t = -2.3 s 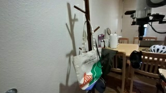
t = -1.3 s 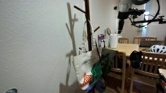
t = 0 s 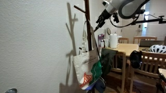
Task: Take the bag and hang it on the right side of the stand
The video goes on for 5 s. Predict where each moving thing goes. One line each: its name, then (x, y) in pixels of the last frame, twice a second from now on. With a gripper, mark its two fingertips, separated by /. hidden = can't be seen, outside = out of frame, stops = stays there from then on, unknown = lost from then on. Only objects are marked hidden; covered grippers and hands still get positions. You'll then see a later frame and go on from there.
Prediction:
gripper: (96, 23)/(96, 29) (94, 28)/(95, 32) (95, 27)/(97, 30) (95, 27)/(95, 31) (93, 30)/(93, 34) (92, 31)/(92, 34) (92, 33)/(91, 34) (92, 32)/(91, 35) (92, 30)/(91, 36) (92, 30)/(91, 34) (91, 30)/(90, 33)

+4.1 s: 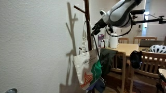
cream printed canvas tote bag: (87, 65) (88, 65) (88, 64) (87, 64) (86, 63) (88, 58) (91, 61) (89, 71) (91, 70) (95, 68) (109, 74)
gripper: (92, 30)/(91, 35) (91, 30)/(91, 34) (91, 31)/(90, 32) (90, 32)/(90, 32) (89, 29)/(89, 29) (89, 22)/(89, 23) (88, 21)/(88, 22) (89, 34)/(89, 34) (93, 36)/(93, 36) (94, 38)/(94, 38) (107, 47)/(108, 47)

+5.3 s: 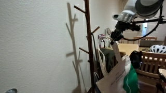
cream printed canvas tote bag: (118, 74) (116, 74) (123, 72) (131, 71) (139, 69) (132, 64) (126, 58) (121, 54) (117, 51) (114, 50) (114, 50)
gripper: (111, 44)/(111, 45) (117, 47)/(118, 47) (127, 43)/(128, 43) (139, 39)/(140, 38) (140, 38)/(142, 37) (135, 31)/(136, 31) (124, 27)/(125, 27) (121, 27)/(122, 27) (116, 24)/(116, 24) (114, 25)/(115, 25) (111, 21)/(111, 21)

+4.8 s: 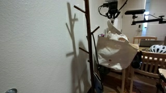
cream printed canvas tote bag: (116, 50) (112, 50) (108, 49) (109, 50) (109, 49) (108, 47) (103, 46) (103, 46) (104, 45) (104, 44) (104, 43)
gripper: (112, 23)/(113, 23) (108, 21)/(109, 21) (106, 22)/(107, 22) (108, 22)/(108, 22) (109, 20)/(110, 20) (106, 19)/(107, 20) (101, 13)/(101, 13) (102, 12)/(102, 12) (101, 12)/(101, 12) (101, 11)/(102, 12) (103, 11)/(104, 12)

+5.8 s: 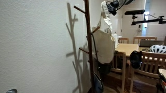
cream printed canvas tote bag: (104, 40) (103, 37) (103, 38) (103, 39) (103, 40) (104, 40) (103, 43) (102, 45) (101, 39) (102, 42) (100, 44)
gripper: (102, 11)/(102, 11) (99, 7)/(99, 7) (97, 13)/(97, 13) (98, 17)/(99, 17) (101, 11)/(102, 12) (103, 12)/(104, 12) (101, 17)/(101, 17) (101, 19)/(102, 20) (102, 15)/(102, 15) (101, 16)/(101, 16) (98, 18)/(99, 19)

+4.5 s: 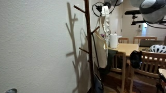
cream printed canvas tote bag: (102, 43) (100, 44) (98, 46) (99, 48) (103, 50) (103, 51) (102, 50) (104, 50) (102, 51) (102, 53) (104, 56)
gripper: (101, 16)/(101, 16) (98, 18)/(98, 19) (95, 22)/(95, 22) (96, 24)/(97, 24) (101, 25)/(101, 25) (101, 26)/(102, 26) (101, 26)/(102, 26) (100, 26)/(100, 26) (99, 28)/(99, 28) (99, 30)/(99, 30) (101, 31)/(101, 31)

